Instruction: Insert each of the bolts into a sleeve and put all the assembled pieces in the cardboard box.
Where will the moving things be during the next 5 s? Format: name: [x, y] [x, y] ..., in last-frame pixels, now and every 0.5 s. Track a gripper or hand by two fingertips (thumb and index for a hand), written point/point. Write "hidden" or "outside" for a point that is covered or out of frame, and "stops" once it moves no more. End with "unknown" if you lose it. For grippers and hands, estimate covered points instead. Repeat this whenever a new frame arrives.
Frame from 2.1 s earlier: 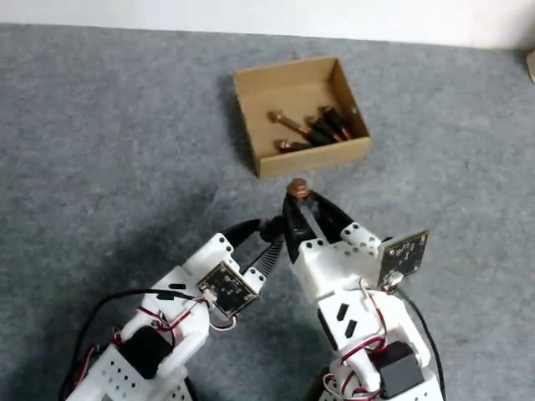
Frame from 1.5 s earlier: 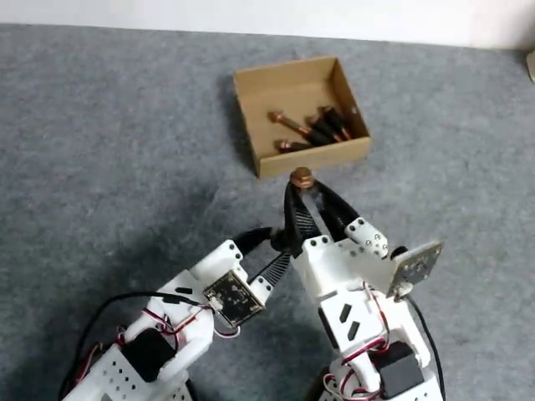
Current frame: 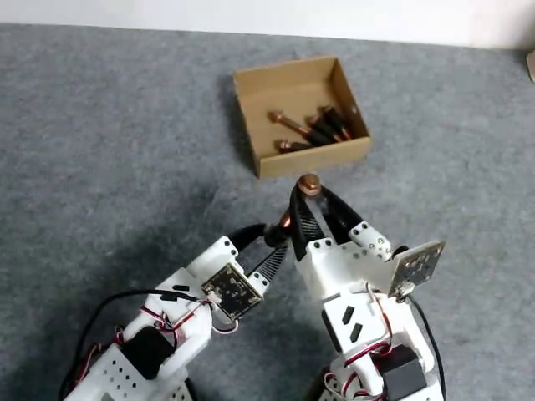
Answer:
copper bolt: [298, 201] [298, 201] [298, 201] [295, 201] [282, 209] [277, 220] [282, 219] [261, 196] [240, 174] hidden hidden
black sleeve: [277, 235] [277, 235] [276, 233] [270, 226] [269, 226] [269, 227] [275, 224] [257, 200] [239, 175] hidden hidden
left gripper: [266, 226]/[288, 243] [266, 226]/[288, 243] [264, 225]/[286, 242] [258, 220]/[281, 236] [258, 219]/[278, 237] [258, 220]/[277, 239] [261, 219]/[281, 238] [242, 196]/[266, 211] [224, 173]/[251, 184] [232, 142]/[256, 153] [248, 110]/[267, 120]
right gripper: [297, 186]/[320, 185] [297, 186]/[320, 185] [297, 186]/[321, 186] [294, 188]/[317, 188] [279, 196]/[301, 196] [275, 208]/[308, 204] [292, 213]/[368, 198] [315, 211]/[387, 209] [338, 210]/[406, 220] [343, 205]/[412, 217] [344, 199]/[415, 211]

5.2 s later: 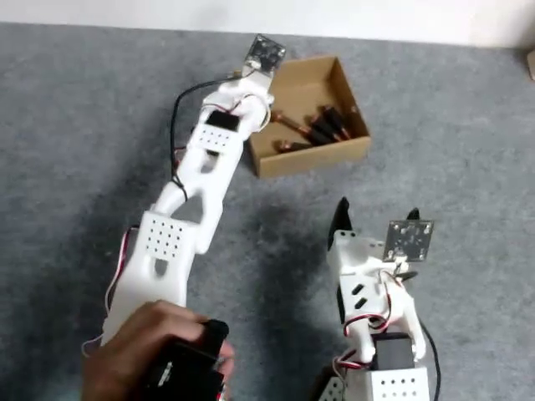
left gripper: [254, 97]/[271, 107] [240, 89]/[268, 101] outside outside outside outside [132, 225]/[140, 237] [140, 237]/[149, 245] [150, 252]/[160, 256] [147, 276]/[157, 280] [145, 278]/[155, 282]
right gripper: [344, 197]/[416, 208] [345, 196]/[416, 207] [345, 195]/[416, 207] [345, 195]/[416, 207] [345, 195]/[416, 207] [345, 195]/[416, 207] [345, 195]/[416, 207] [337, 200]/[408, 208] [327, 205]/[398, 210] [326, 272]/[385, 268] [326, 281]/[384, 277]
human hand: [201, 332]/[213, 322] [119, 326]/[128, 315] outside outside outside outside outside outside outside outside outside

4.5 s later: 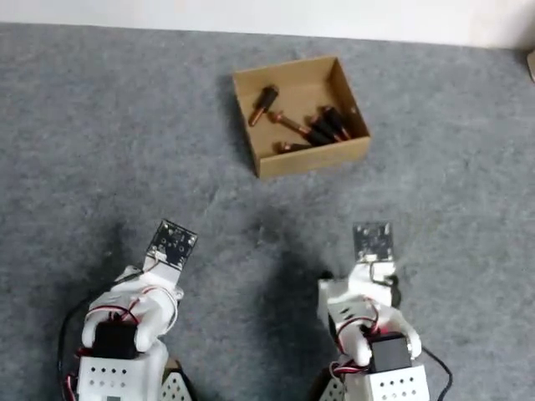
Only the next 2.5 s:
right gripper: [326, 272]/[385, 268] [326, 281]/[384, 277] [330, 281]/[388, 279] stops

